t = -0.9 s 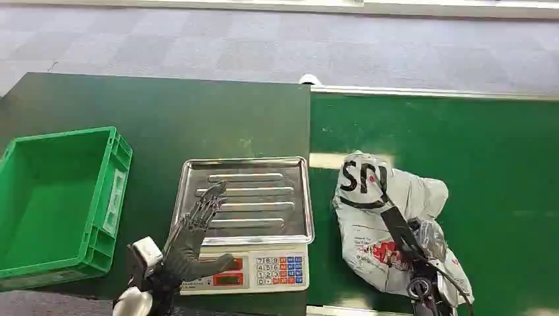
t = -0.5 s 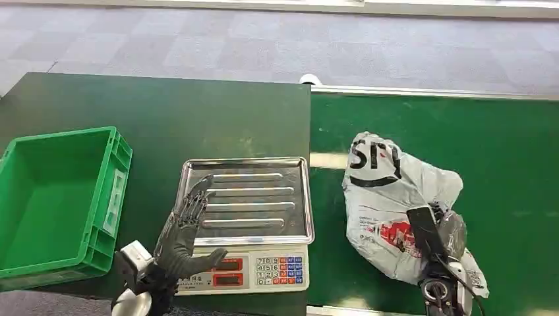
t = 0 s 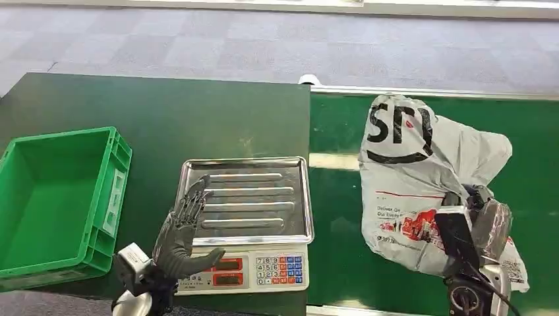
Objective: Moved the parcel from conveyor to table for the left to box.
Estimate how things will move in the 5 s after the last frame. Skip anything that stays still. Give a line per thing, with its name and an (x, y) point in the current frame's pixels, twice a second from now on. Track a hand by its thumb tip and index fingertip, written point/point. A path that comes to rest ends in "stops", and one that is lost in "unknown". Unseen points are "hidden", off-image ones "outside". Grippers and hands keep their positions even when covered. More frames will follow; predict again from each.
grey plastic SF parcel bag: (437, 190) (390, 154) (296, 165) (238, 177) (225, 188) (223, 192) (237, 207) (240, 212) stops
left robot hand: (223, 251)/(208, 176) (215, 241)/(197, 168) (215, 233)/(191, 160) (214, 230)/(185, 157) (218, 229)/(179, 159) (203, 220)/(150, 166) (117, 181)/(29, 150) (81, 169)/(1, 162) (93, 170)/(7, 158) (112, 172)/(21, 147) (121, 172)/(36, 143)
right robot hand: (451, 195)/(465, 187) (411, 151)/(419, 140) (323, 162)/(322, 146) (259, 182)/(255, 168) (238, 203)/(231, 183) (238, 197)/(231, 181) (249, 204)/(242, 188) (253, 206)/(242, 188) (255, 204)/(247, 157) (270, 198)/(278, 133) (293, 190)/(323, 127)

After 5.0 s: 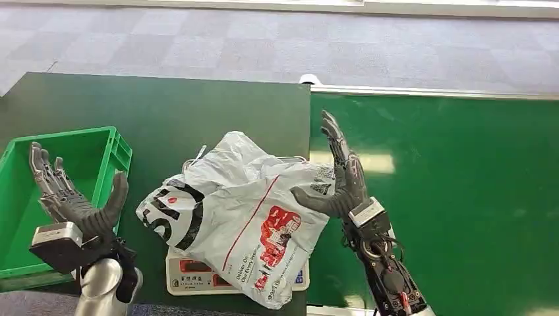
grey plastic SF parcel bag: (241, 216) (243, 217) (246, 218) (251, 219) (256, 220) (261, 221) (262, 222) (207, 197) (115, 154) (22, 112) (34, 140)
left robot hand: (121, 172)/(36, 143) (191, 209)/(148, 163) (247, 239)/(240, 181) (249, 238)/(247, 194) (250, 237)/(254, 208) (251, 236)/(260, 218) (250, 235)/(260, 218) (194, 213)/(200, 198) (101, 176)/(100, 165) (9, 140)/(0, 131) (33, 152)/(23, 143)
right robot hand: (293, 190)/(323, 127) (340, 182)/(389, 126) (379, 176)/(443, 125) (387, 176)/(453, 129) (395, 177)/(462, 133) (401, 178)/(470, 136) (402, 179)/(471, 137) (402, 182)/(472, 141) (403, 186)/(474, 147) (404, 190)/(475, 153) (409, 191)/(481, 154)

